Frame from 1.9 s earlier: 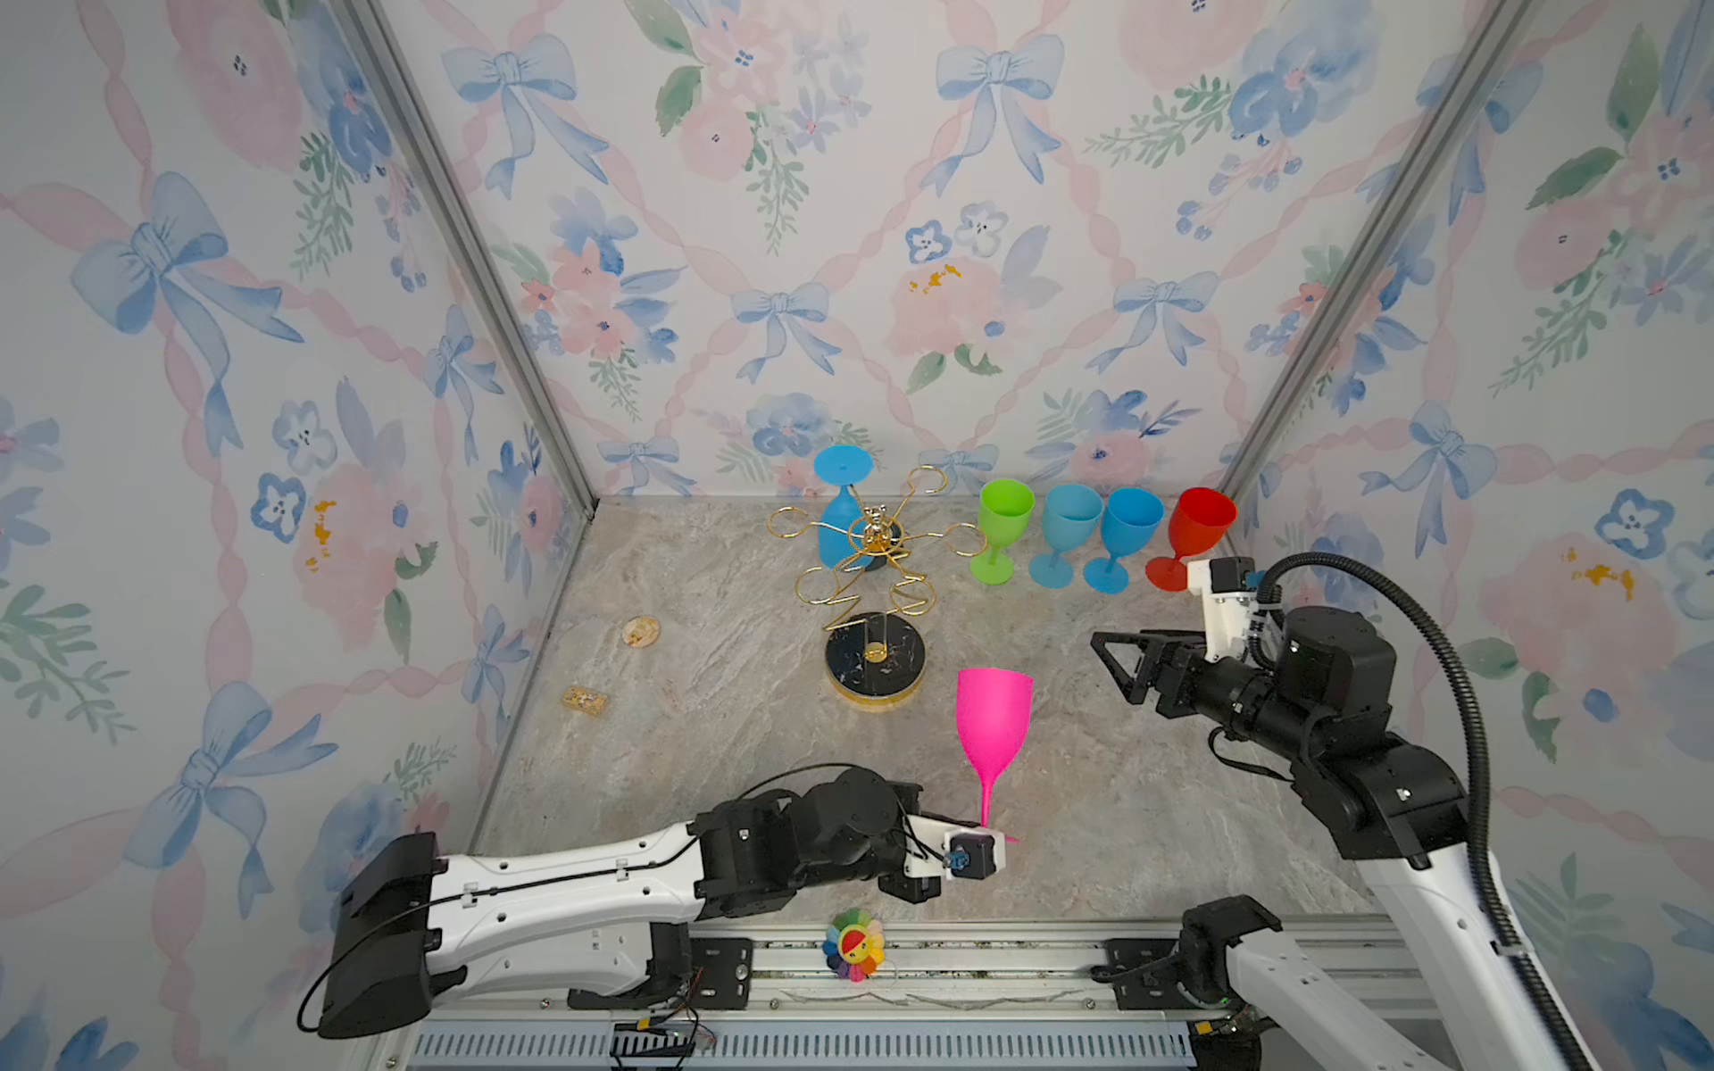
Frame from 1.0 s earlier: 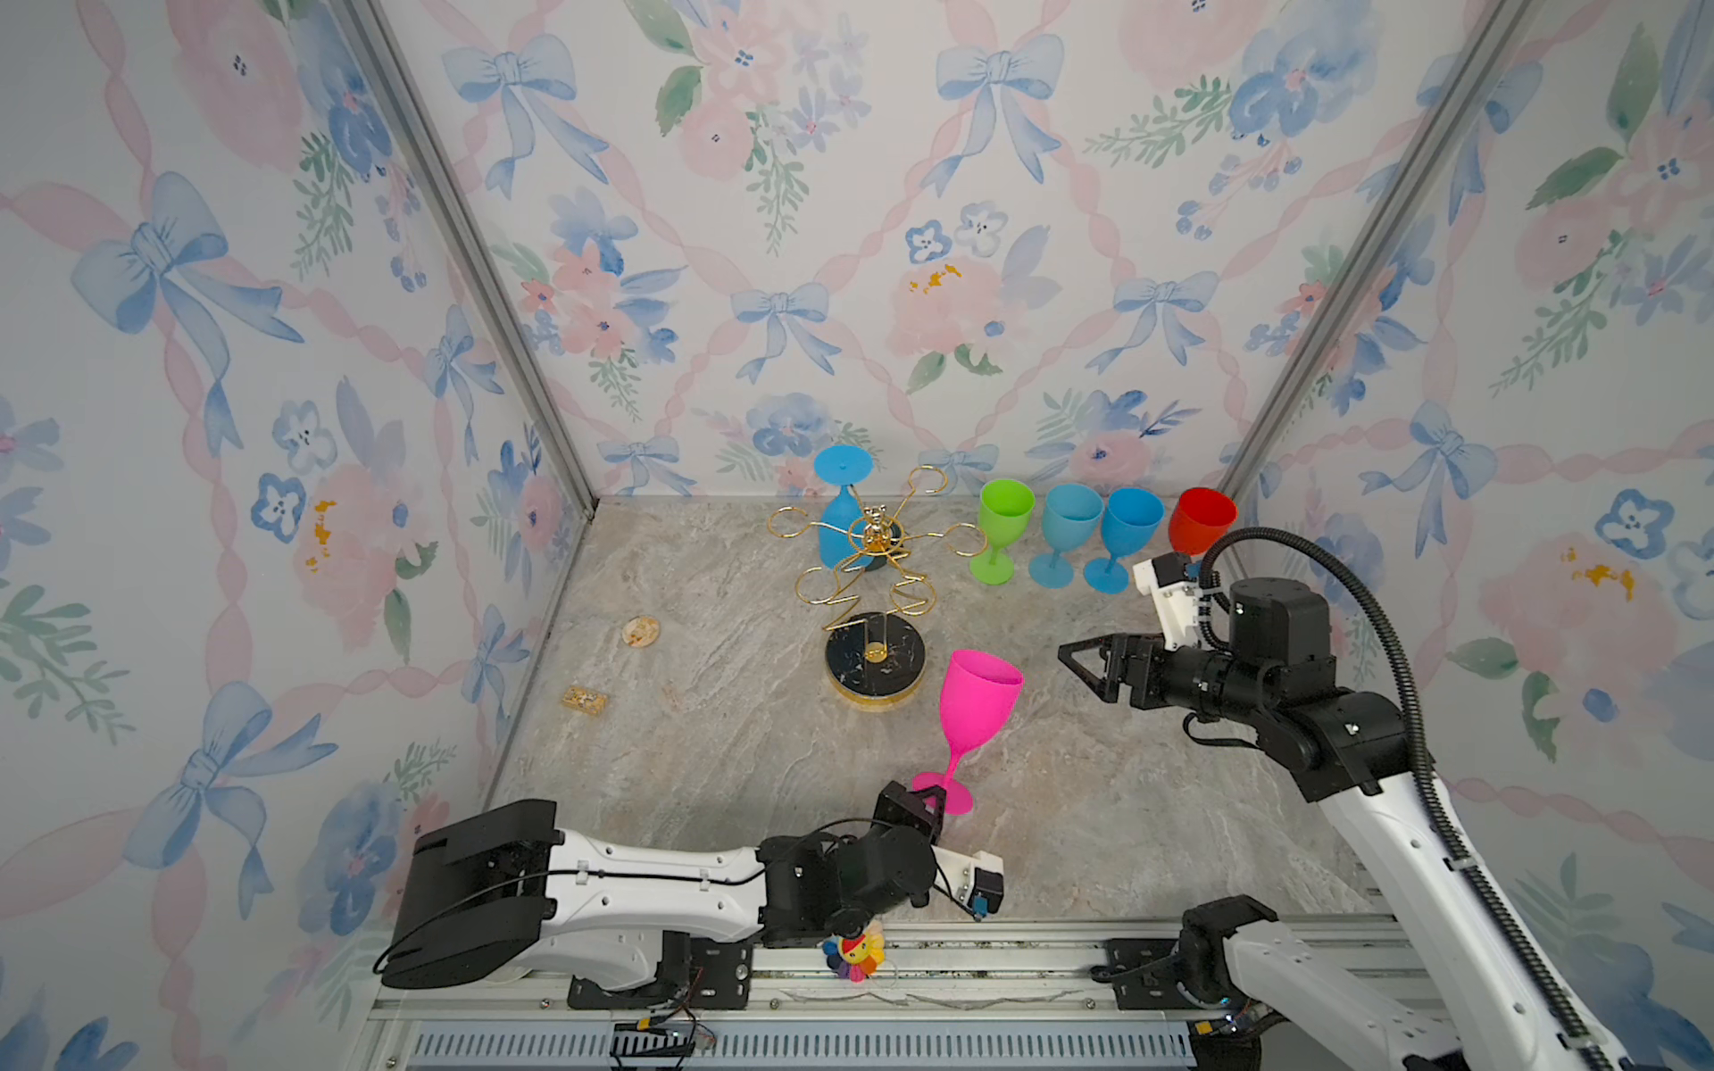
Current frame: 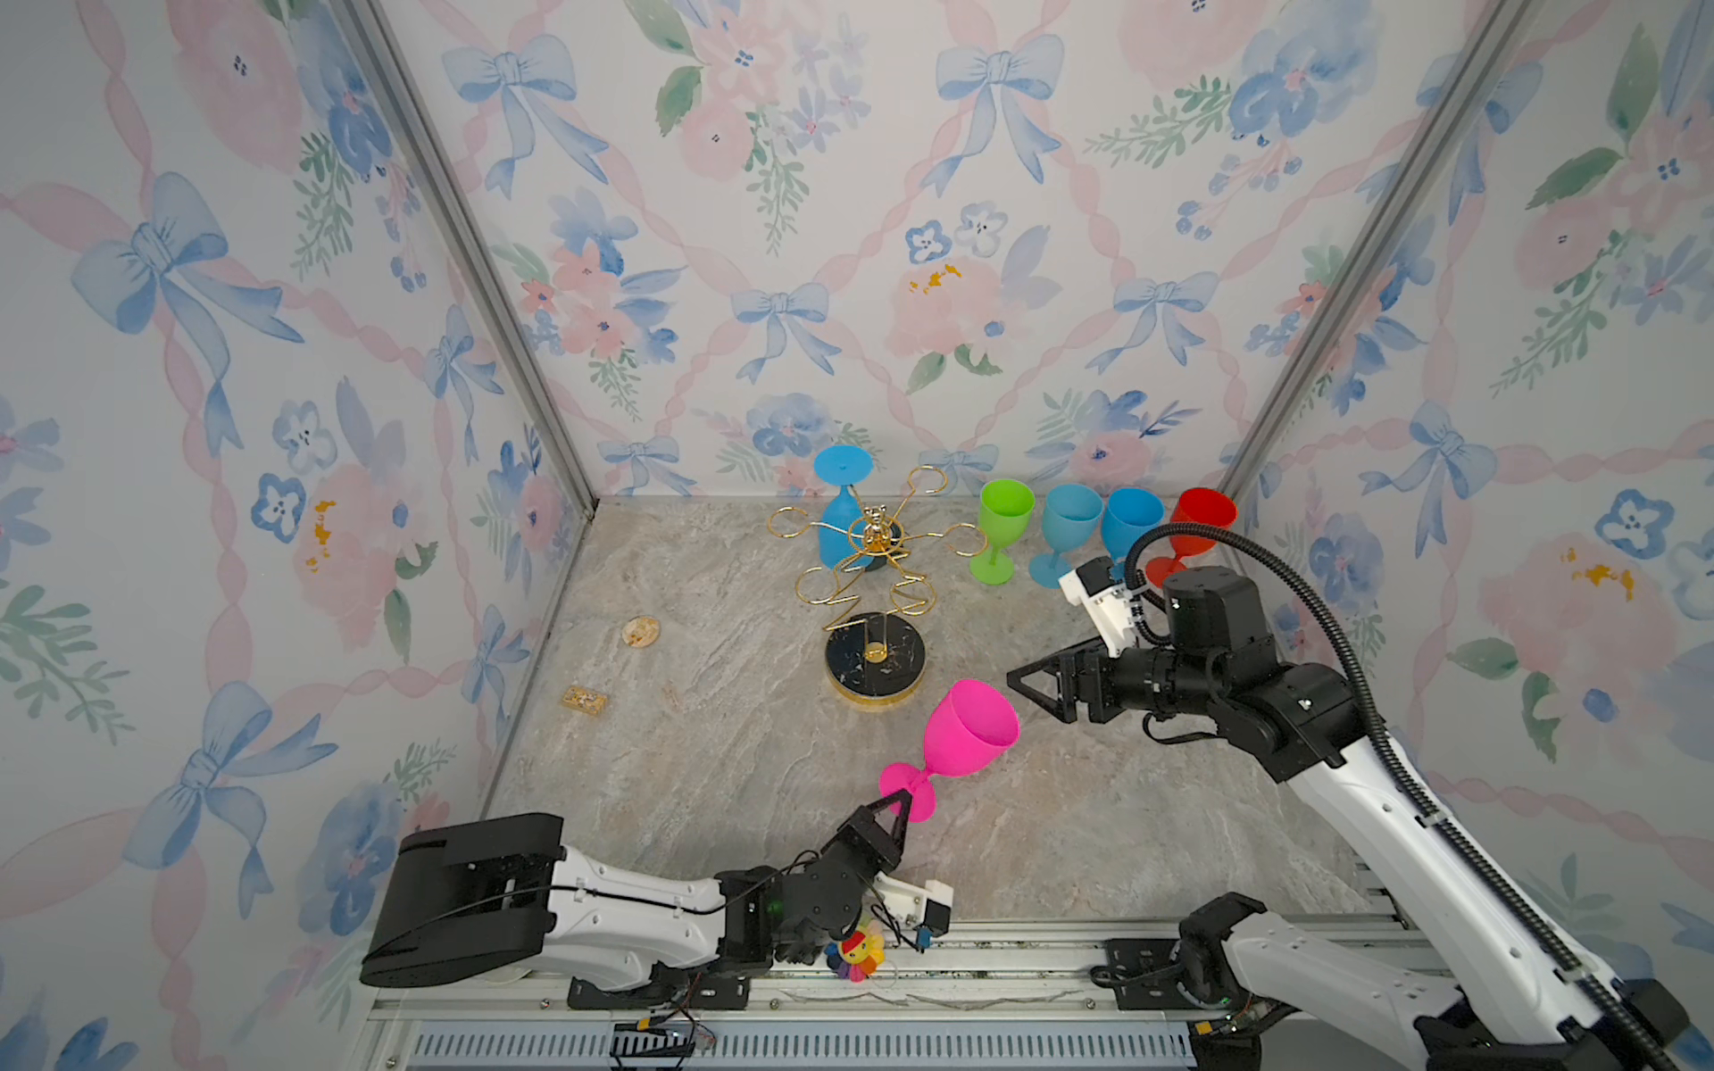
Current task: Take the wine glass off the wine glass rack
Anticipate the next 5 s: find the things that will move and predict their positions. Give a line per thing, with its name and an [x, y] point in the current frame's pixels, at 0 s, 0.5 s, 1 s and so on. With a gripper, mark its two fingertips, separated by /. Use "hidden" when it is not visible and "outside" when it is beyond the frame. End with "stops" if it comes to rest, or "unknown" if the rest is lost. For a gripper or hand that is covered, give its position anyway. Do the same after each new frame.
pink wine glass: [959, 739] [955, 737] [953, 736] [951, 735] [948, 734] [951, 744] [957, 733] [986, 701] [1011, 657] [1007, 614] [995, 584]
robot's left gripper: [908, 794]/[907, 795] [905, 792]/[903, 793] [901, 790]/[900, 791] [900, 789]/[899, 790] [898, 788]/[897, 789] [899, 787]/[893, 791] [905, 782]/[887, 796] [899, 767]/[891, 810] [801, 614]/[864, 666] [699, 595]/[779, 616] [663, 598]/[740, 604]
robot's right gripper: [1009, 679]/[1041, 666] [995, 690]/[1024, 676] [986, 700]/[1011, 686] [984, 704]/[1005, 691] [974, 712]/[988, 703] [979, 709]/[983, 706] [986, 703]/[987, 702] [1017, 677]/[1018, 676] [1063, 636]/[1065, 636] [1043, 579]/[1044, 578] [1033, 562]/[1035, 562]

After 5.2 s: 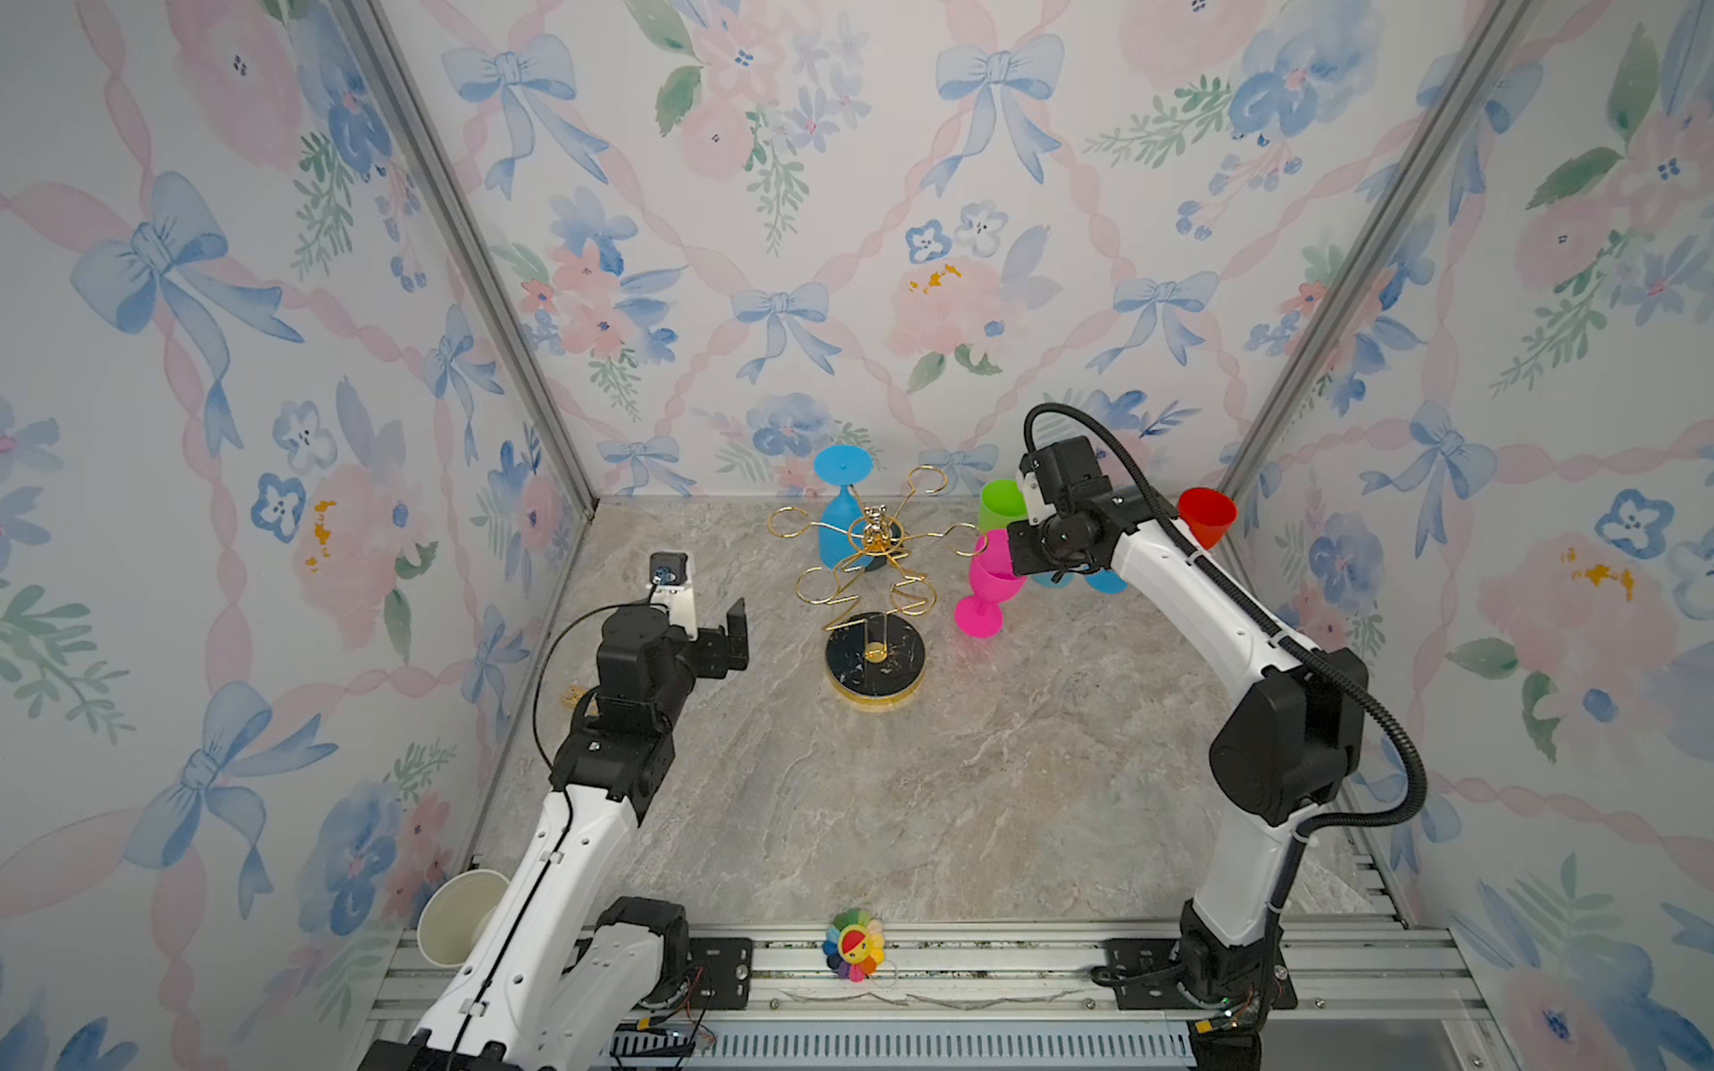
robot's left gripper: [663, 598]/[740, 604] [660, 594]/[738, 599] [658, 594]/[736, 598] [656, 594]/[734, 598] [656, 594]/[734, 598] [652, 594]/[730, 597] [650, 596]/[726, 596] [654, 552]/[721, 543] [682, 519]/[737, 513] [739, 527]/[782, 524] [742, 525]/[780, 521]
robot's right gripper: [1027, 551]/[1028, 550] [1010, 539]/[1011, 539] [1009, 540]/[1010, 540] [1006, 545]/[1007, 545] [1001, 545]/[1011, 544] [1008, 522]/[1048, 518] [1053, 573]/[1110, 567] [1045, 615]/[1101, 604] [1028, 616]/[1064, 608] [997, 566]/[1024, 564] [982, 545]/[1002, 547]

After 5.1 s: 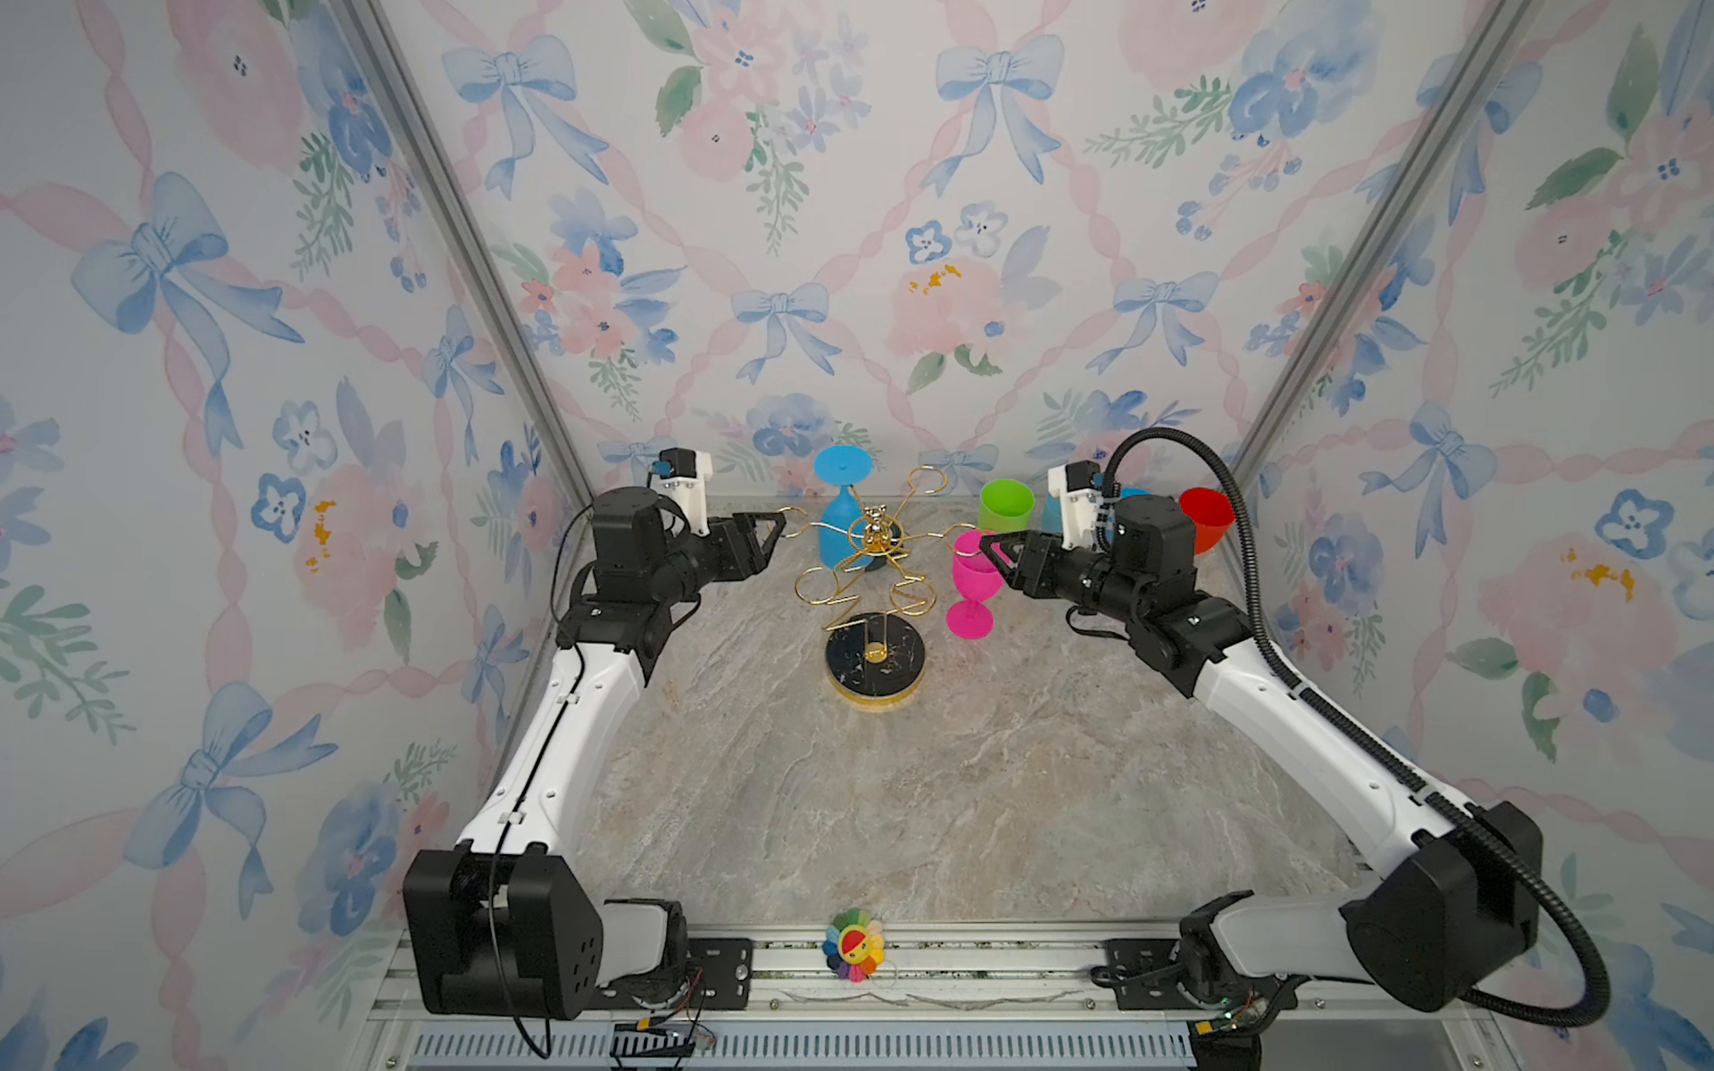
blue wine glass: [841, 511] [840, 512] [831, 517] [814, 530] [814, 530] [814, 530] [814, 530] [814, 530] [815, 528] [814, 518] [806, 502]
robot's left gripper: [745, 523]/[782, 519] [765, 525]/[788, 522] [768, 533]/[782, 531] [765, 543]/[780, 542] [727, 525]/[760, 519] [746, 505]/[783, 497] [772, 498]/[801, 487] [779, 496]/[802, 485] [787, 494]/[803, 485] stops
robot's right gripper: [981, 542]/[1000, 544] [974, 536]/[982, 538] [982, 518]/[985, 519] [971, 501]/[976, 503] [1010, 482]/[1029, 489] [1022, 601]/[1052, 581] [1020, 661]/[1053, 634] [1027, 676]/[1061, 649] stops

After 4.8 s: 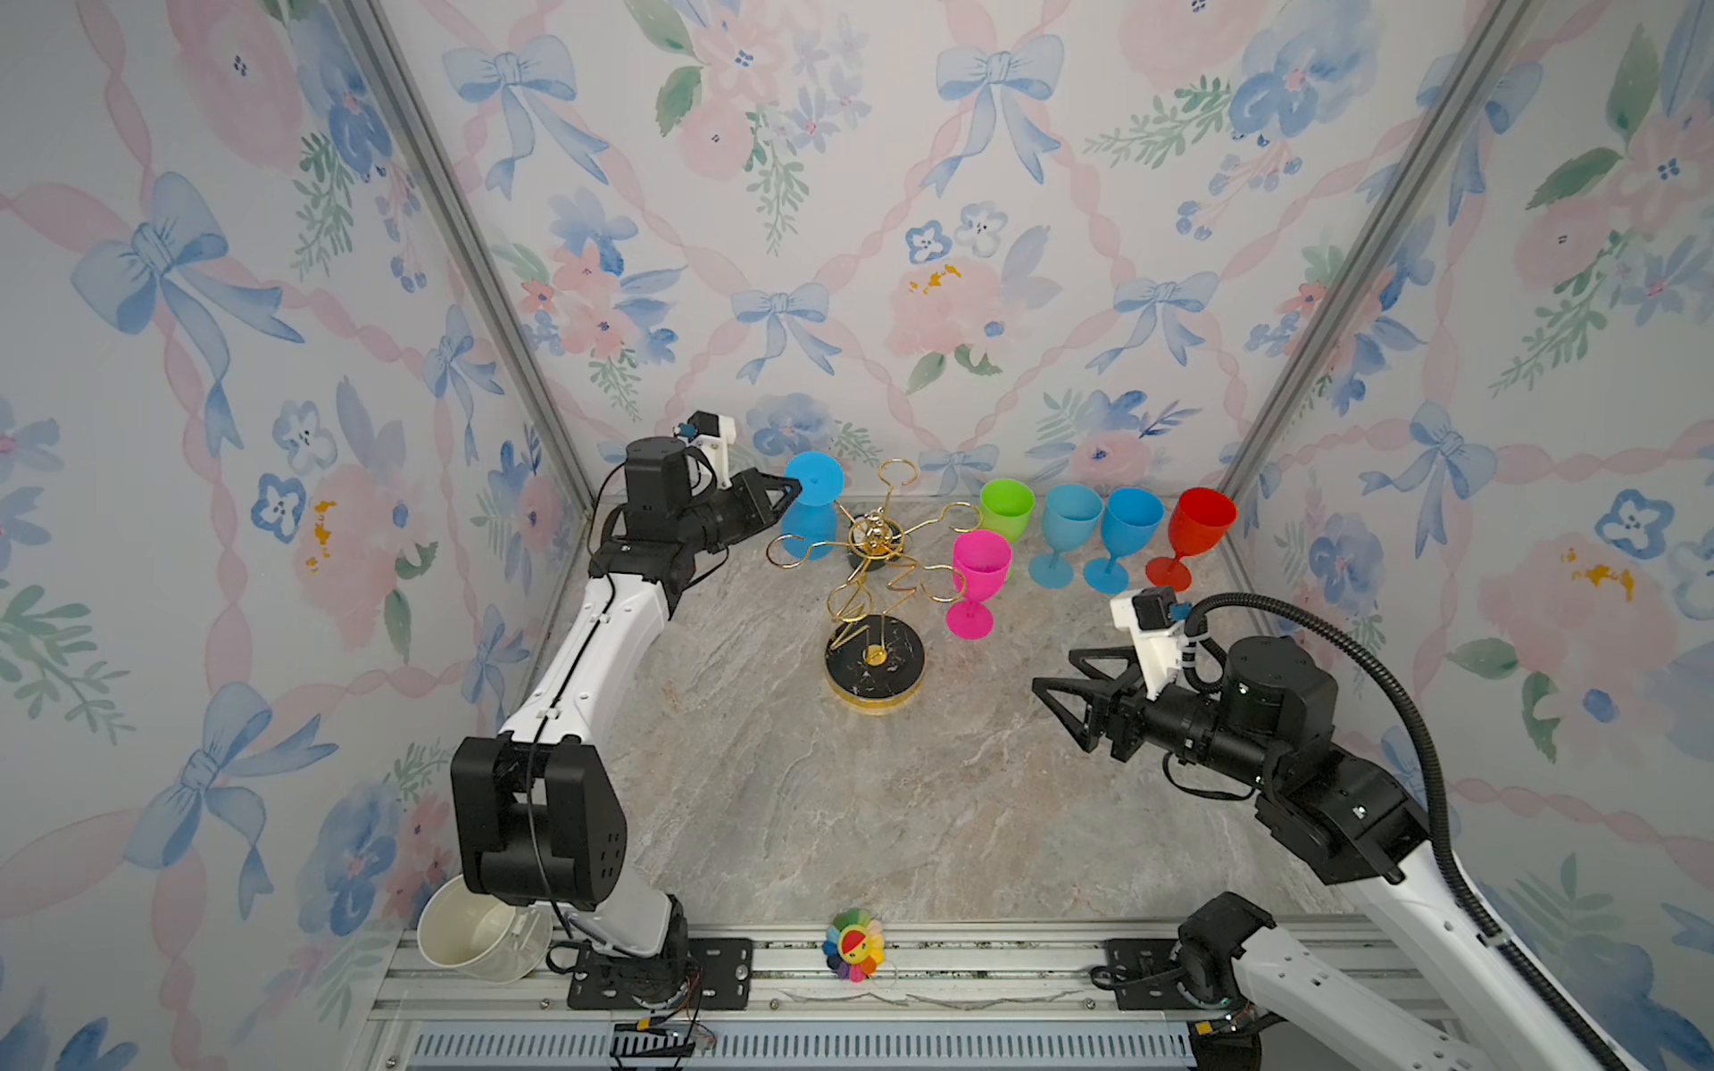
blue wine glass: [809, 509] [801, 493] [801, 495] [815, 503] [830, 510] [839, 512] [844, 506] [815, 486] [789, 456] [767, 411] [850, 434]
robot's left gripper: [794, 489]/[799, 486] [794, 483]/[797, 482] [796, 489]/[797, 488] [805, 493]/[807, 492] [822, 500]/[823, 498] [835, 500]/[836, 498] [840, 489]/[842, 487] [820, 470]/[822, 469] [779, 453]/[780, 452] [731, 415]/[733, 414] [841, 495]/[843, 497]
robot's right gripper: [1034, 684]/[1069, 657] [1033, 686]/[1067, 660] [1028, 688]/[1063, 664] [1026, 690]/[1061, 667] [1024, 692]/[1059, 669] [1026, 695]/[1061, 673] [1025, 702]/[1061, 680] [1022, 704]/[1057, 684] [1018, 706]/[1052, 686] [1006, 705]/[1041, 685] [1021, 693]/[1065, 678]

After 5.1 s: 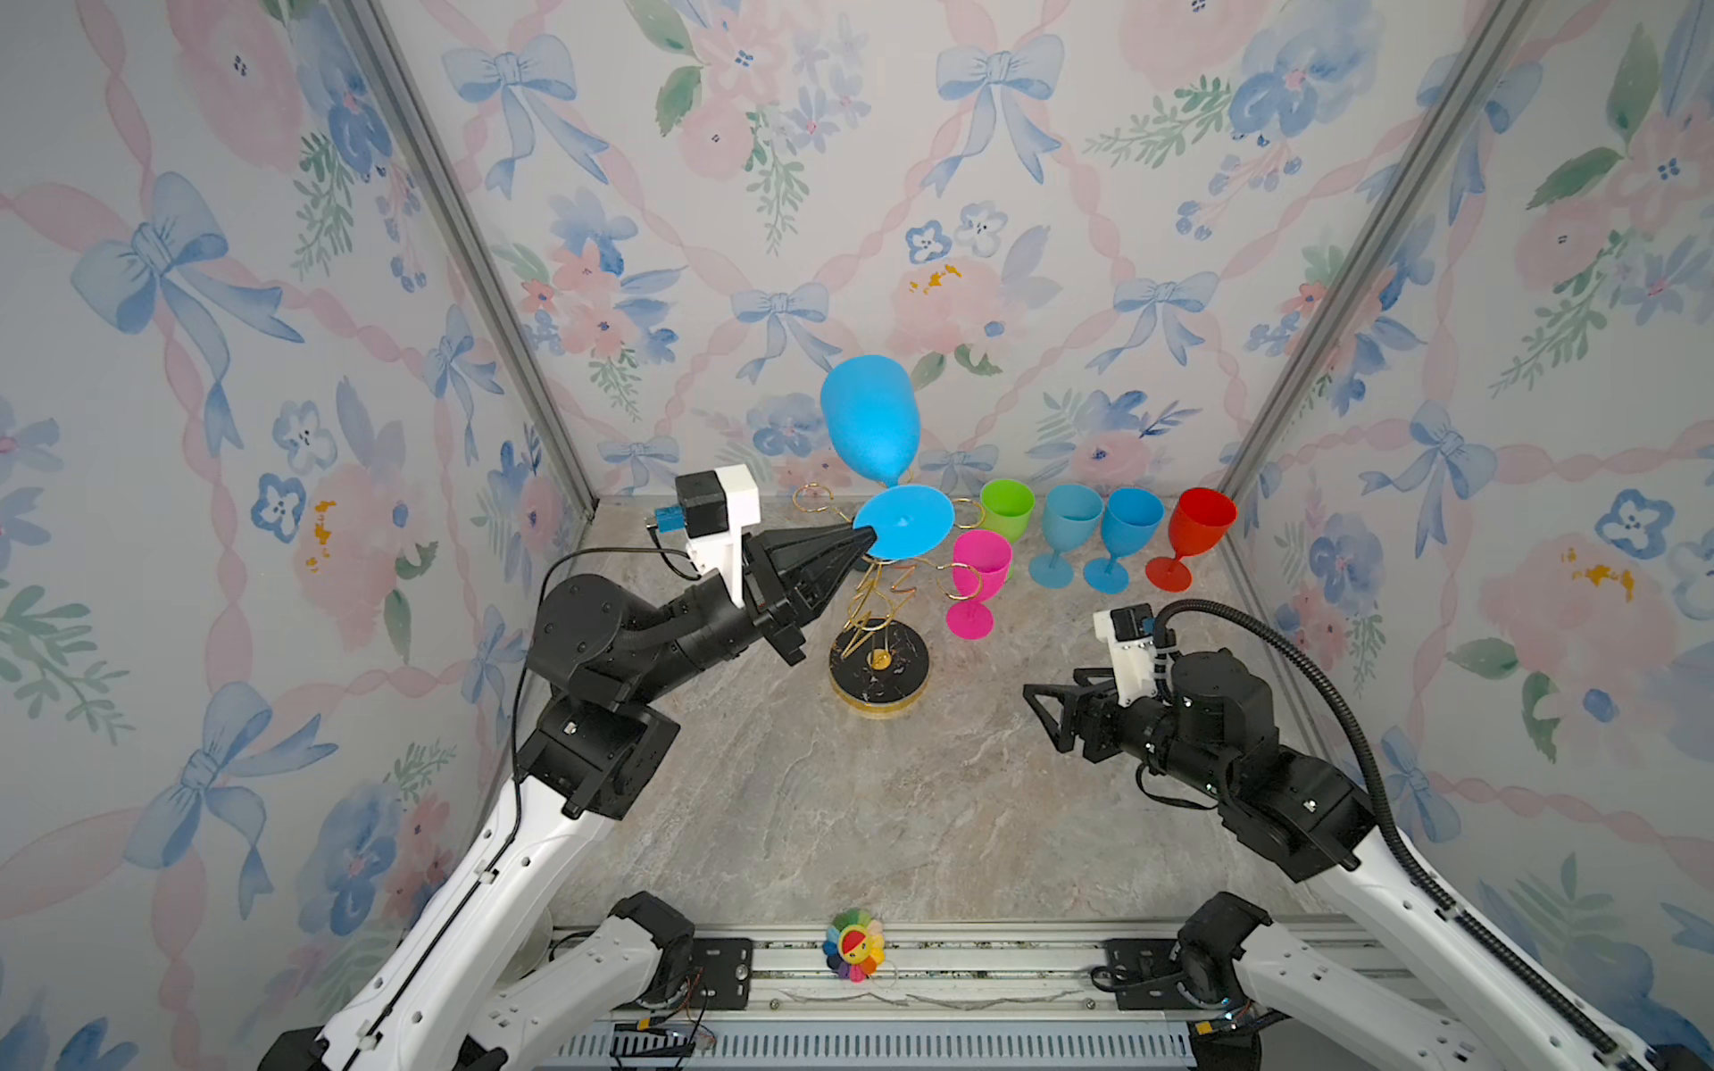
blue wine glass: [881, 447] [1004, 619] [1057, 750] [993, 749] [953, 743] [935, 738] stops
robot's left gripper: [869, 528]/[871, 531] [951, 725]/[952, 730] [1020, 855]/[1020, 860] [957, 824]/[956, 827] [901, 809]/[900, 811] [875, 799]/[875, 800] stops
robot's right gripper: [1025, 690]/[1073, 675] [1123, 654]/[1186, 666] [1131, 651]/[1182, 672] [1100, 655]/[1138, 675] [1028, 690]/[1065, 694] [990, 717]/[1028, 707] [965, 710]/[1003, 699] [959, 704]/[995, 696] [947, 707]/[972, 702] [952, 704]/[959, 703] [962, 703]/[964, 703]

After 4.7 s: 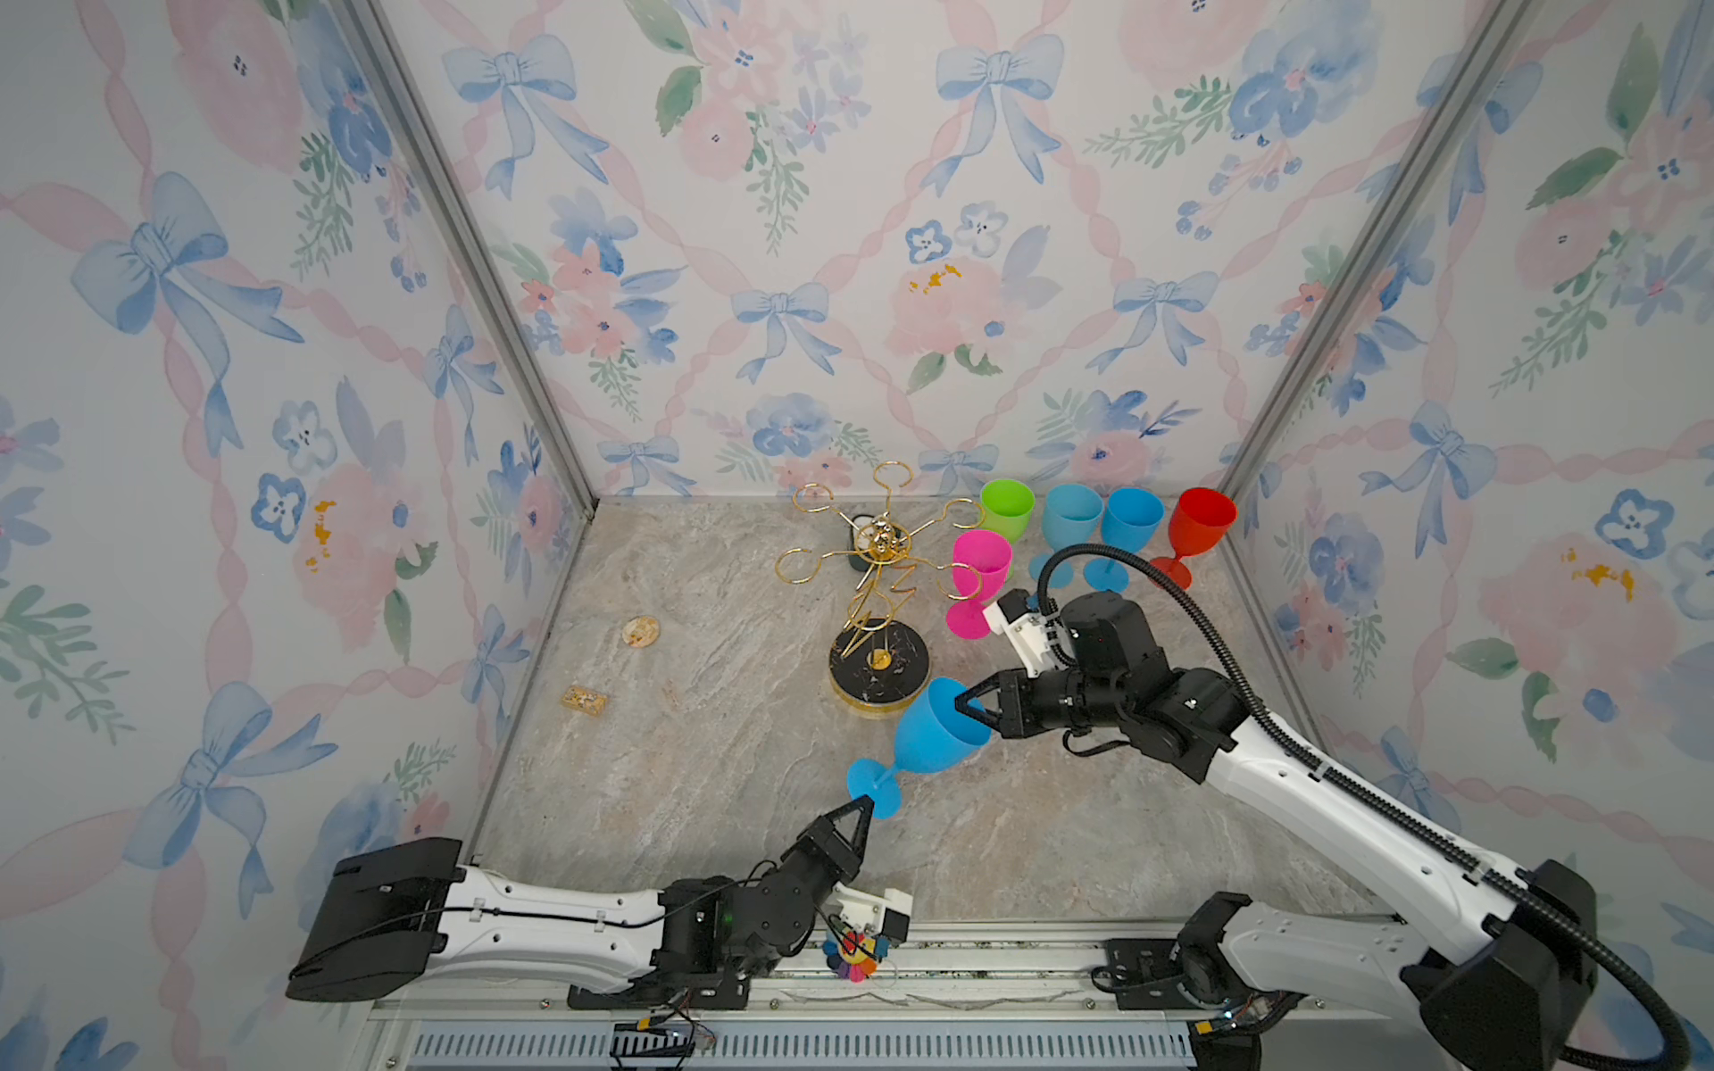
blue wine glass: [929, 736] [939, 727] [983, 721] [1028, 712] [1062, 680] [1078, 621] [1060, 592] [1047, 580] stops
robot's left gripper: [870, 799]/[869, 801] [876, 794]/[864, 804] [882, 786]/[858, 811] [864, 729]/[883, 782] [756, 632]/[838, 666] [705, 599]/[789, 607] [664, 580]/[741, 581] [661, 566]/[739, 568] stops
robot's right gripper: [956, 704]/[959, 703] [972, 700]/[973, 699] [1017, 693]/[1019, 693] [1070, 694]/[1072, 693] [1104, 661]/[1106, 661] [1117, 602]/[1119, 602] [1094, 560]/[1095, 560] [1078, 550]/[1079, 550] [1072, 558]/[1083, 557] [1064, 538]/[1115, 539] [1157, 555]/[1229, 575]

